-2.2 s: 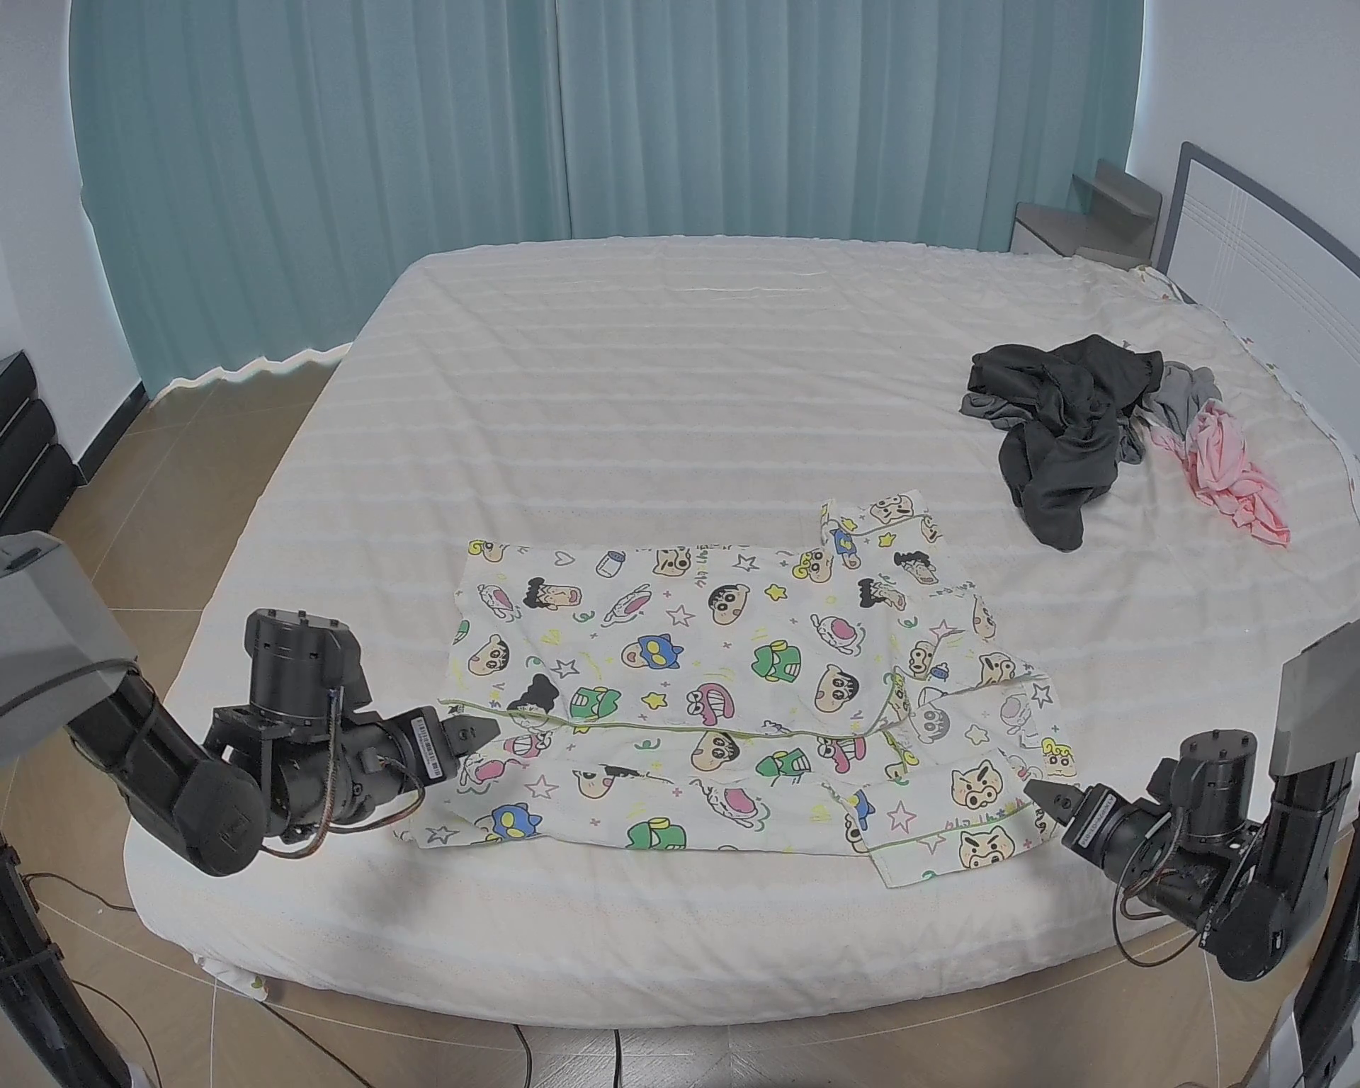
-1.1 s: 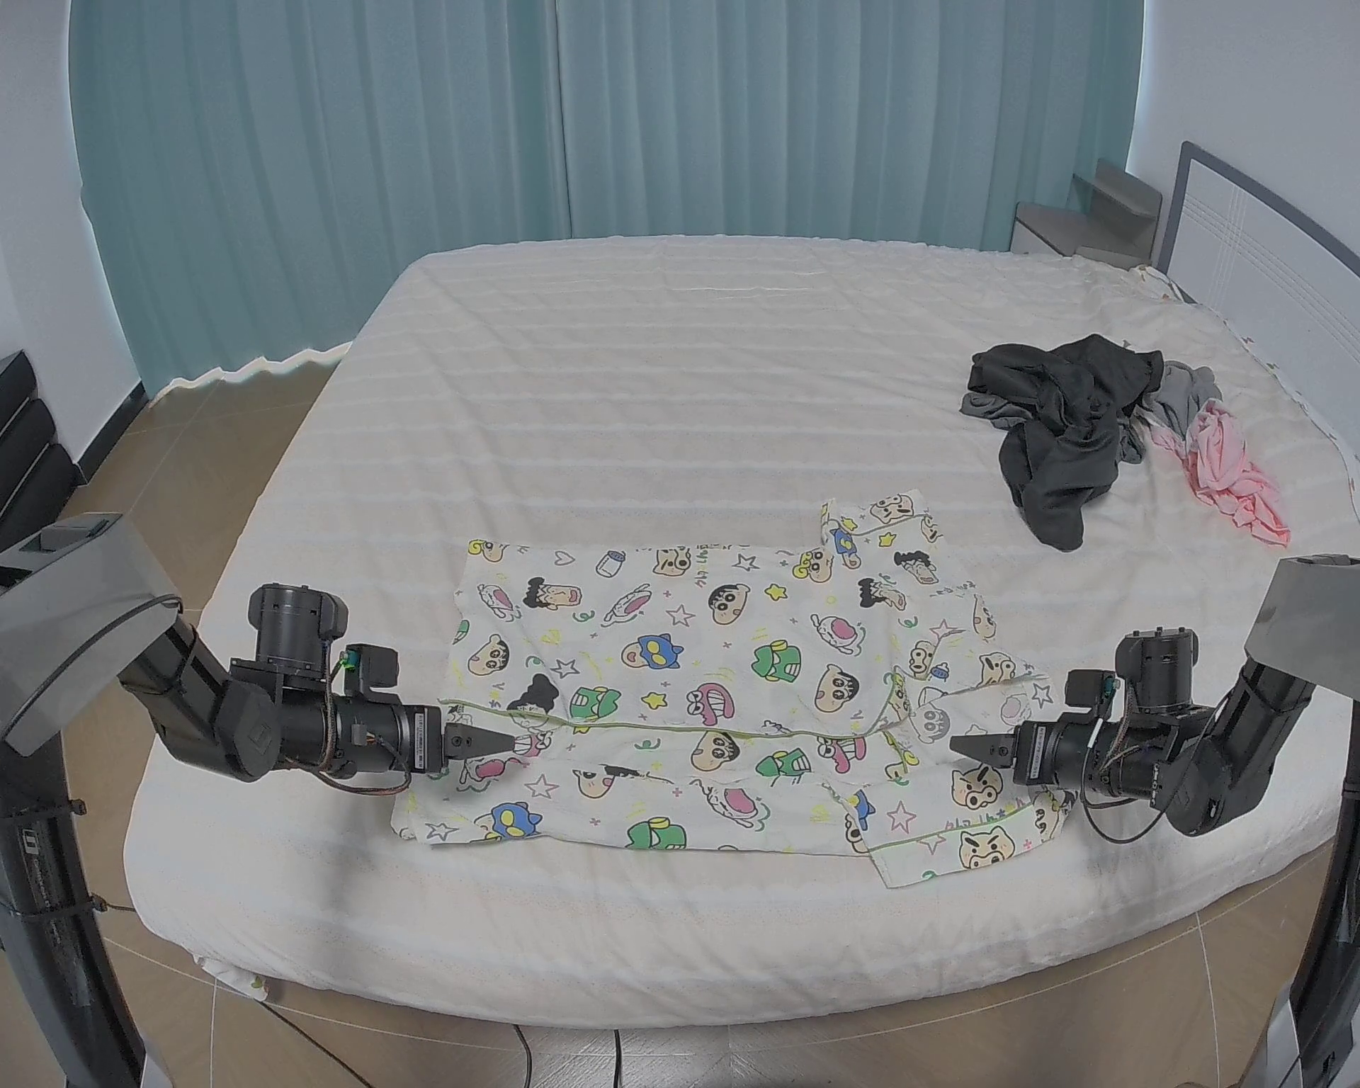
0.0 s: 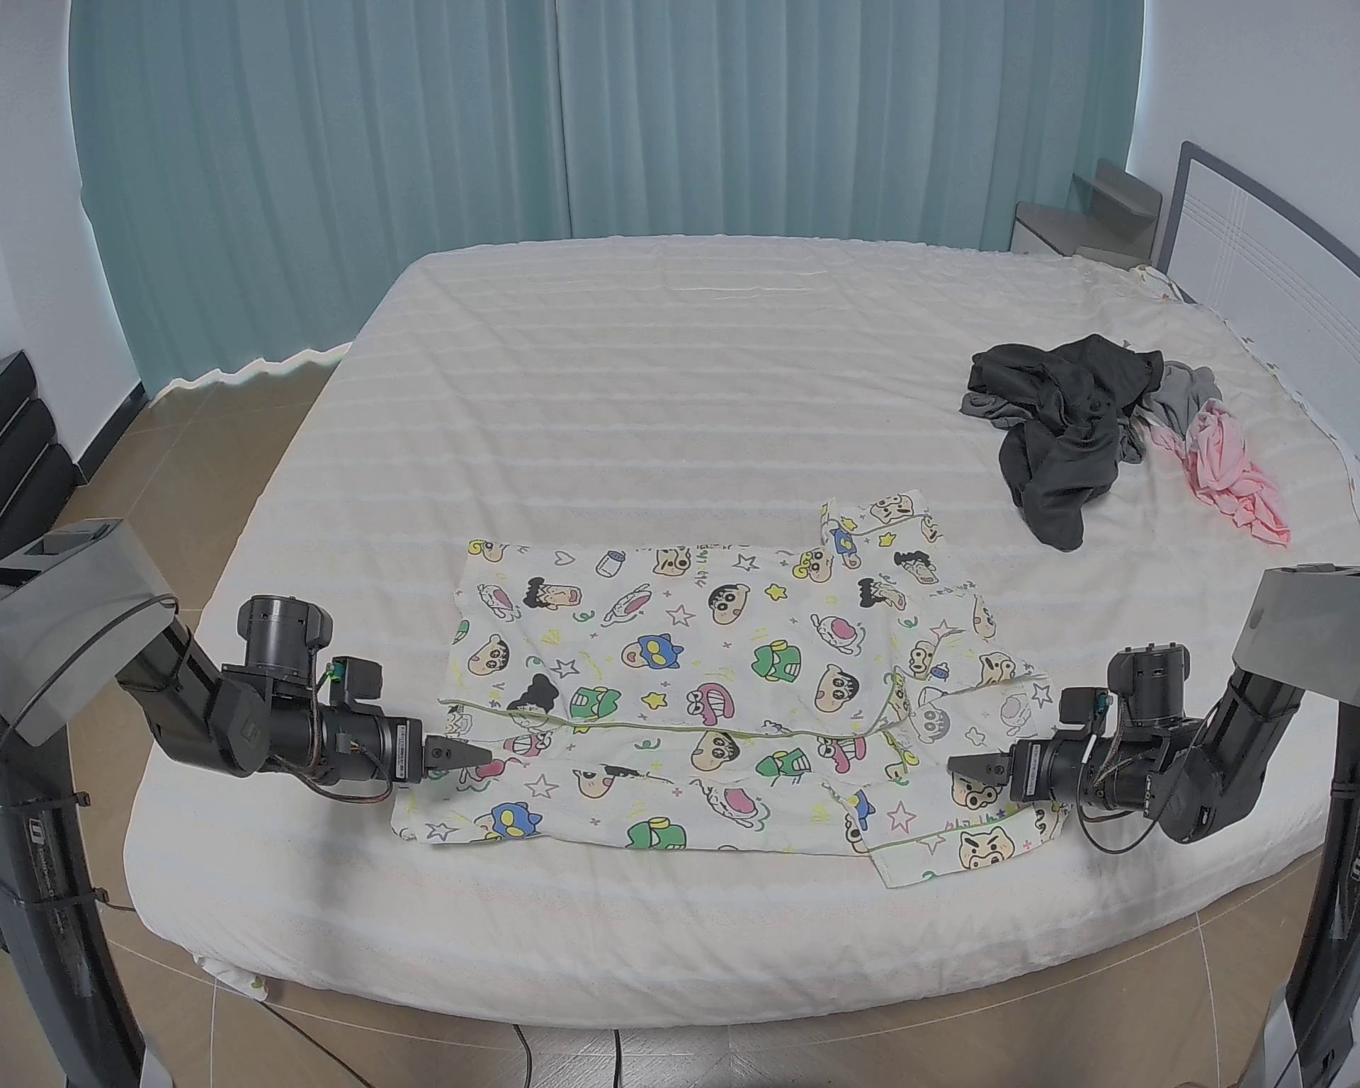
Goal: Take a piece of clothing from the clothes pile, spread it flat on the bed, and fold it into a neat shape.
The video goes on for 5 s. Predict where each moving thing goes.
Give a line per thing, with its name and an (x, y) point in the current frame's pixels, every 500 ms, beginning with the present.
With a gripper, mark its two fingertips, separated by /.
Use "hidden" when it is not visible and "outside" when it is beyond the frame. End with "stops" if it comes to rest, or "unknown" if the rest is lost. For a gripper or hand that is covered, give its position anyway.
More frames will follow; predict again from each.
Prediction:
white cartoon-print shirt: (742, 699) (742, 695) (742, 690) (742, 685) (743, 681) (744, 681) (742, 691) (744, 743) (746, 789) stops
left gripper: (493, 754)/(480, 765) (477, 746)/(468, 755) (461, 738)/(455, 745) (461, 715)/(457, 721) (474, 697)/(469, 704) (489, 664)/(461, 695) (485, 622)/(436, 674) (490, 611)/(434, 667) (497, 617)/(444, 672) (498, 621)/(457, 666) (498, 626)/(474, 653)
right gripper: (948, 763)/(971, 778) (965, 746)/(980, 757) (981, 729)/(989, 737) (987, 711)/(991, 717) (983, 701)/(989, 707) (980, 673)/(1001, 699) (997, 641)/(1025, 686) (1013, 636)/(1039, 686) (1009, 647)/(1036, 696) (991, 645)/(1019, 689) (967, 633)/(996, 672)

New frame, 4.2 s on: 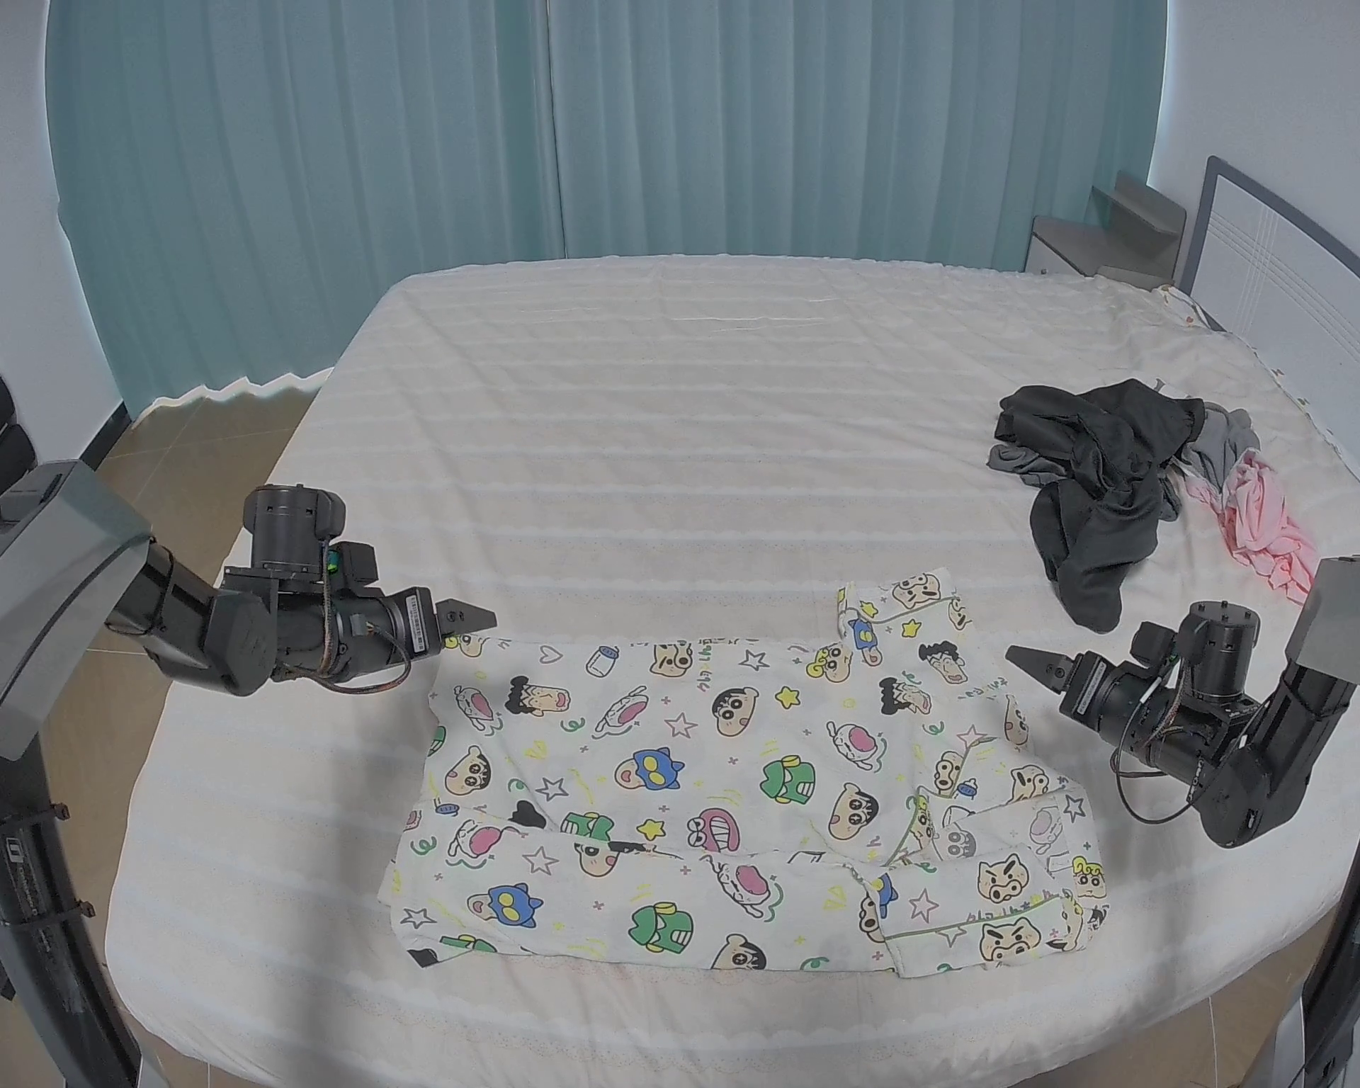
left gripper: (497, 618)/(446, 674) (498, 623)/(464, 661) (499, 628)/(481, 648) (502, 629)/(498, 635) (513, 625)/(509, 631) (511, 613)/(507, 620) (501, 595)/(497, 602) (493, 584)/(489, 590) (488, 565)/(484, 571) (483, 582)/(478, 588) (476, 627)/(472, 634)
right gripper: (1005, 652)/(1033, 699) (982, 640)/(1010, 682) (958, 628)/(987, 666) (936, 620)/(965, 653) (917, 628)/(944, 652) (929, 636)/(941, 648) (954, 622)/(958, 628) (969, 603)/(973, 610) (980, 592)/(984, 598) (988, 614)/(993, 620) (996, 659)/(1001, 665)

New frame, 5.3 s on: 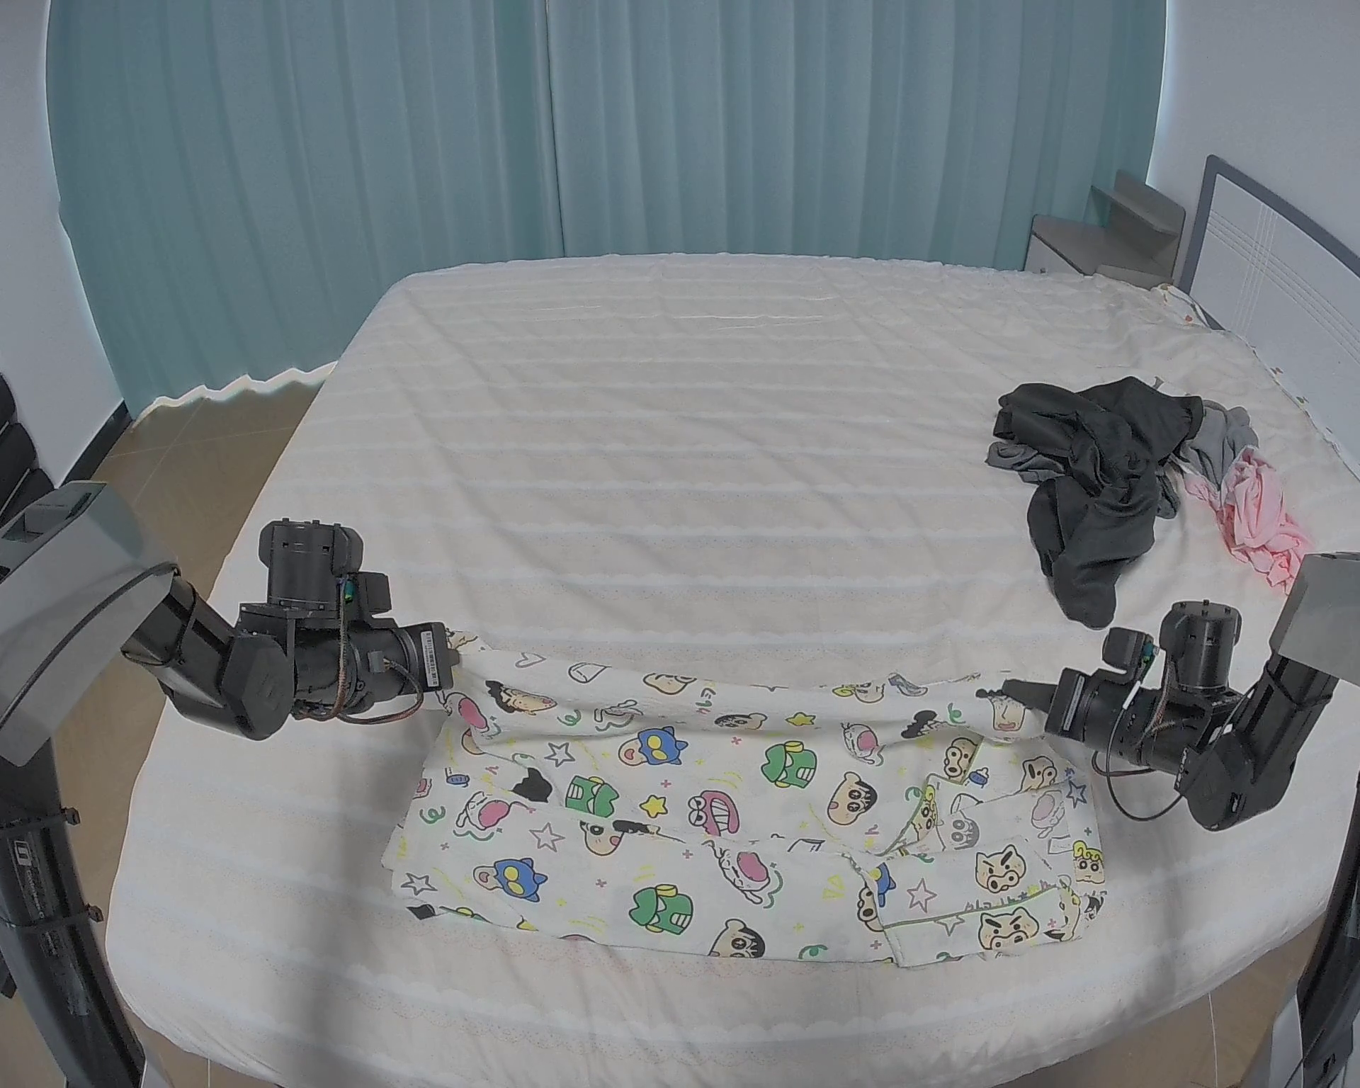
white cartoon-print shirt: (744, 812) (745, 831) (746, 840) stops
left gripper: (472, 655)/(468, 661) (472, 713)/(468, 719) (472, 747)/(468, 753) (489, 762)/(466, 777) (466, 737)/(437, 778) (433, 702)/(402, 773) (407, 674)/(375, 769) (410, 678)/(382, 765) (417, 706)/(388, 792) stops
right gripper: (1001, 686)/(1005, 693) (1001, 771)/(1005, 778) (1001, 814)/(1005, 820) (987, 830)/(1007, 840) (996, 818)/(1018, 836) (1010, 799)/(1031, 826) (1019, 794)/(1039, 825) (1003, 841)/(1028, 861) (1012, 870)/(1025, 878) (1022, 893)/(1031, 899) (1033, 916)/(1039, 920)

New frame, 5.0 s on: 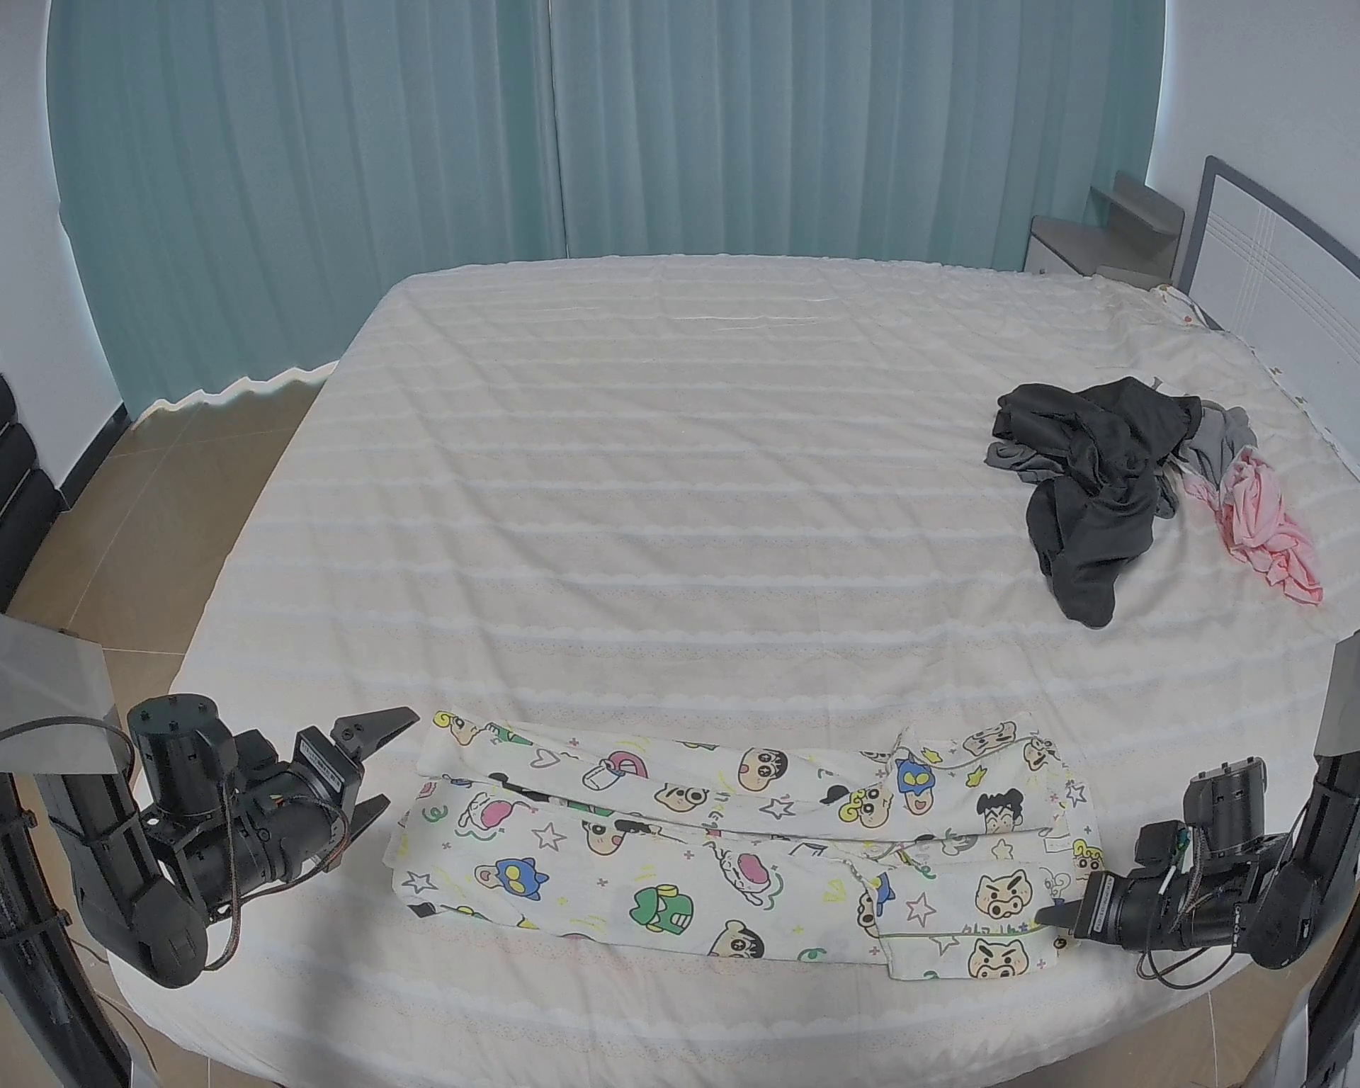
left gripper: (419, 716)/(391, 801) (435, 702)/(394, 775) (451, 688)/(397, 749) (468, 674)/(400, 723) (460, 723)/(425, 747) (451, 768)/(443, 772) (435, 793)/(429, 796) (442, 796)/(410, 808) (460, 759)/(392, 798) (451, 736)/(394, 794) (450, 755)/(398, 819)
right gripper: (1033, 916)/(1039, 920) (1029, 897)/(1040, 908) (1024, 879)/(1041, 896) (1020, 861)/(1041, 884) (1018, 865)/(1039, 888) (1016, 869)/(1037, 890) (1016, 869)/(1037, 890) (1021, 856)/(1042, 880) (1019, 795)/(1042, 831) (992, 752)/(1018, 793) (981, 794)/(1004, 817)

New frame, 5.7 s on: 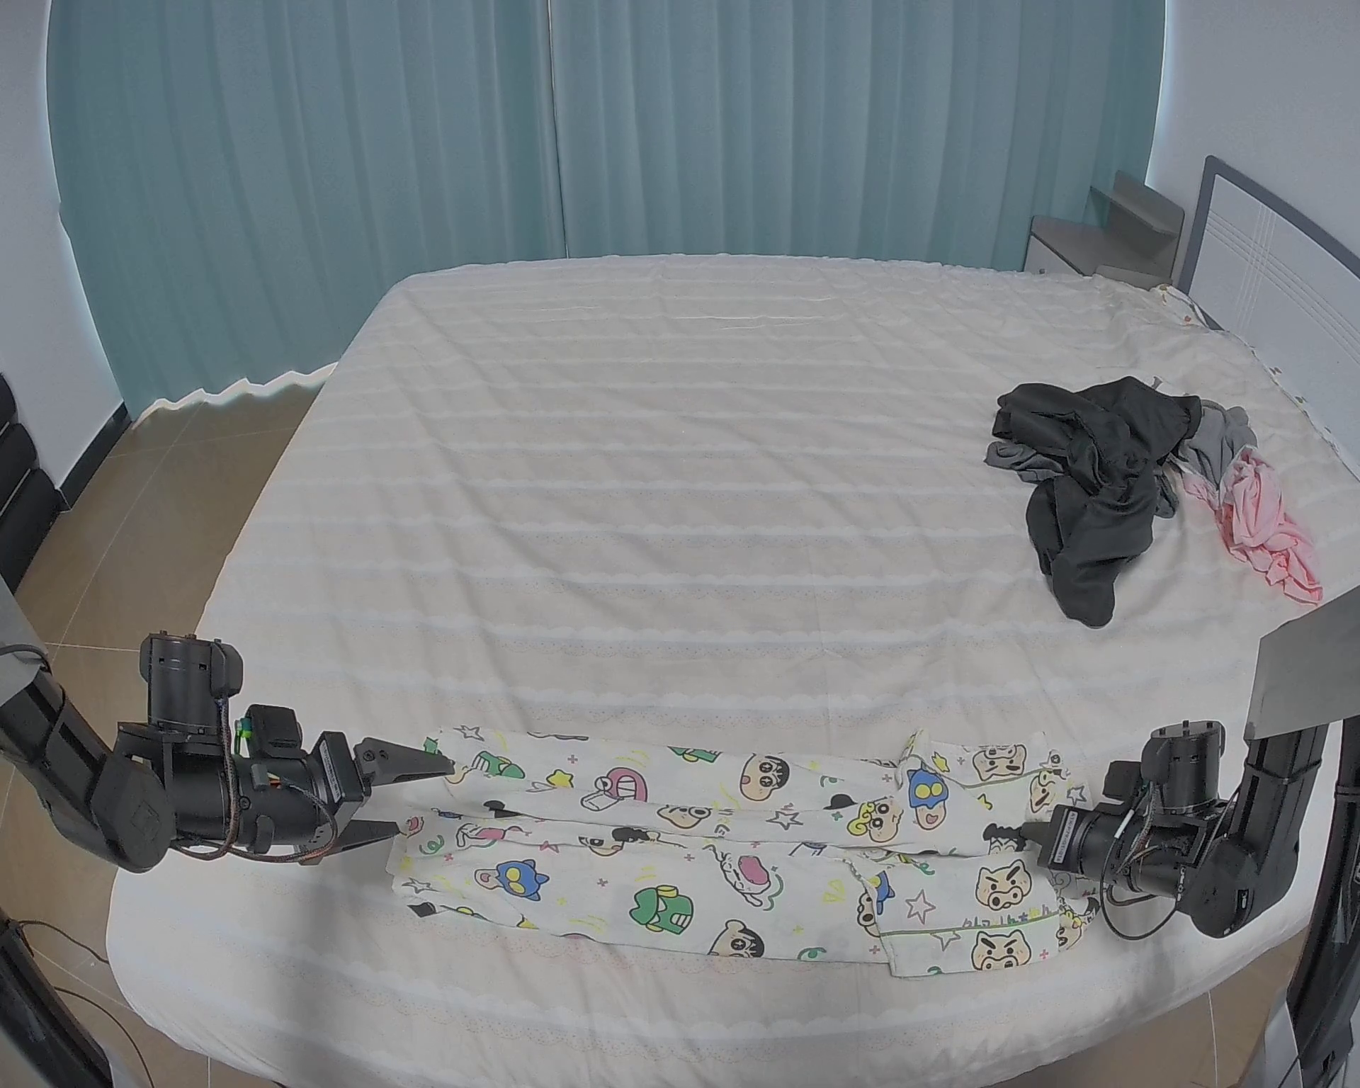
white cartoon-print shirt: (748, 852) (748, 850) (748, 850) (748, 850) (745, 850) (713, 844) (651, 834) (557, 818) (510, 814) (559, 817) (615, 821)
left gripper: (455, 765)/(400, 829) (460, 758)/(401, 804) (490, 785)/(443, 810) (531, 812)/(497, 827) (511, 823)/(501, 830) (453, 810)/(447, 815) (380, 780)/(374, 784) (283, 737)/(276, 741) (262, 720)/(256, 724) (414, 717)/(408, 723) (603, 730)/(596, 736)
right gripper: (1014, 829)/(1020, 835) (995, 808)/(1021, 830) (999, 799)/(1026, 828) (999, 803)/(1026, 831) (1004, 795)/(1032, 824) (1009, 781)/(1038, 814) (1014, 772)/(1043, 807) (1021, 766)/(1050, 803) (1029, 760)/(1057, 798) stops

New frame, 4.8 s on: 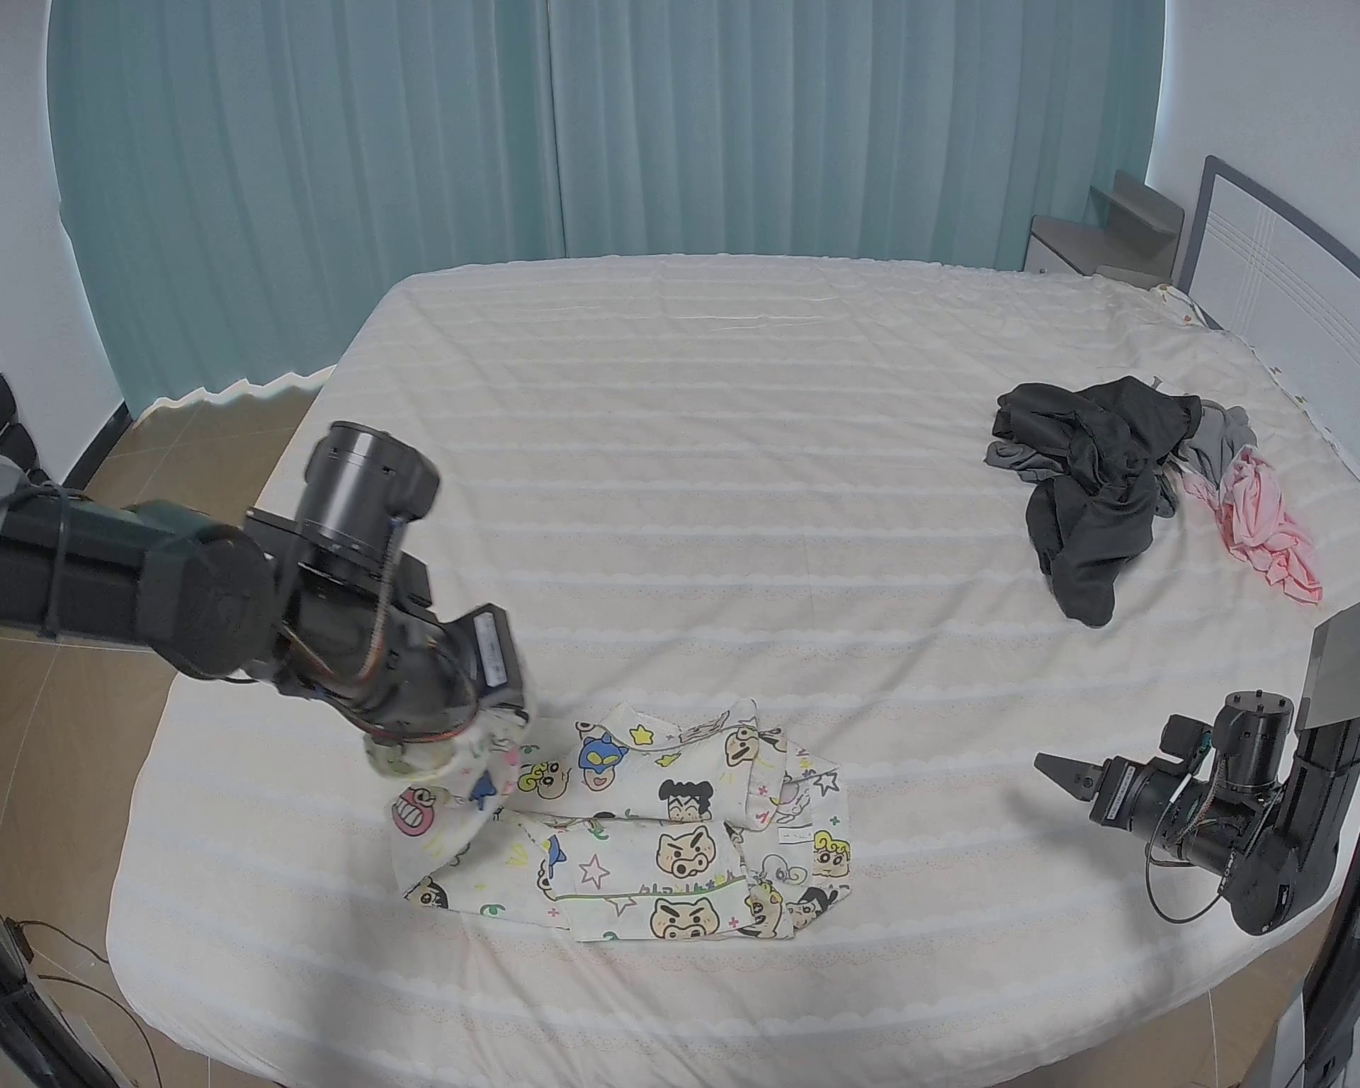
white cartoon-print shirt: (601, 820) (635, 822) (644, 831) (650, 829) (652, 829) (671, 830) (682, 833) (721, 836) (776, 838) (780, 843) (784, 848)
left gripper: (527, 716)/(521, 723) (716, 750)/(710, 756) (795, 733)/(744, 788) (713, 701)/(619, 772) (574, 685)/(494, 769) (481, 692)/(429, 783) (467, 705)/(420, 794) (473, 720)/(425, 805) (480, 734)/(431, 817) stops
right gripper: (1035, 759)/(1060, 797) (1033, 761)/(1060, 799) (1031, 763)/(1058, 799) (1025, 770)/(1052, 807) (1009, 787)/(1038, 821) (963, 820)/(996, 848) (893, 858)/(936, 878) (835, 897)/(886, 910) (799, 930)/(852, 936) (799, 936)/(850, 941) (799, 941)/(848, 946)

